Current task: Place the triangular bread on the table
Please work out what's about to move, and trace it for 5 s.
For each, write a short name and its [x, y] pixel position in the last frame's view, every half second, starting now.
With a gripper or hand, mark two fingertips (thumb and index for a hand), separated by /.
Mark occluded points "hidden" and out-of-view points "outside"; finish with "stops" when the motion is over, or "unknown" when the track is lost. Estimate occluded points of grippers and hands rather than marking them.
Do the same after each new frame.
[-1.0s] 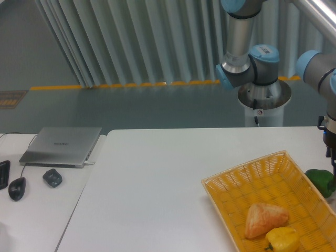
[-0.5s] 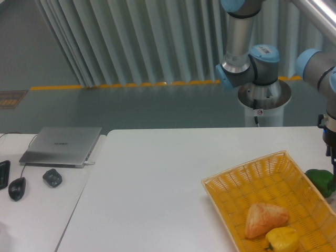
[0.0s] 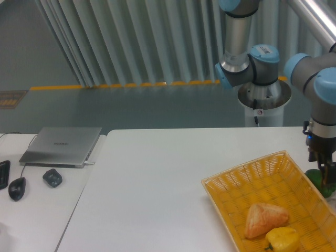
triangular bread: [264, 219] [264, 219] [264, 219] [264, 219] [264, 219] [264, 219] [271, 212] [292, 190] [333, 182] hidden hidden
gripper: [325, 184]/[313, 161] [312, 193]/[295, 172] [288, 216]/[266, 197] [287, 216]/[268, 198] [284, 217]/[268, 202] [278, 212]/[275, 209] [285, 205]/[282, 203] [305, 181]/[303, 179] outside outside outside

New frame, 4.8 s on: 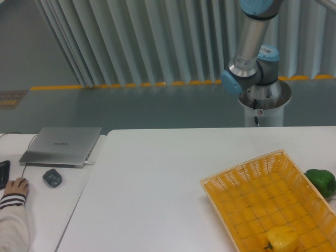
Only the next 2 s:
human hand: [6, 185]/[12, 180] [5, 186]/[10, 181] [5, 186]/[11, 181] [5, 186]/[10, 180] [1, 182]/[6, 176]
gripper: outside outside outside outside/[335, 150] outside/[331, 150]

